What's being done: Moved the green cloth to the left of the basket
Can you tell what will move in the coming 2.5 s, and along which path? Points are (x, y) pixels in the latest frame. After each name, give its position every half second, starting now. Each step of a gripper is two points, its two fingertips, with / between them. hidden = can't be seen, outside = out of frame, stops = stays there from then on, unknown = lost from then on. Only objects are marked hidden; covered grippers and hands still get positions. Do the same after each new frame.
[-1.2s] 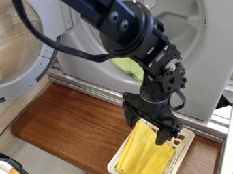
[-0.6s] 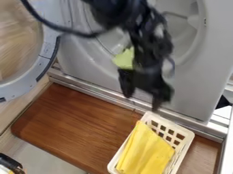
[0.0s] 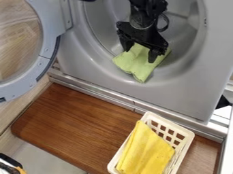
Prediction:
green cloth: (141, 60) (137, 60) (132, 61) (113, 76) (85, 100) (91, 117)
black robot gripper: (127, 51)/(151, 62) (123, 56)/(141, 64) (120, 62)/(130, 66) (102, 78)/(109, 81) (75, 102)/(81, 105) (82, 120)/(88, 122)

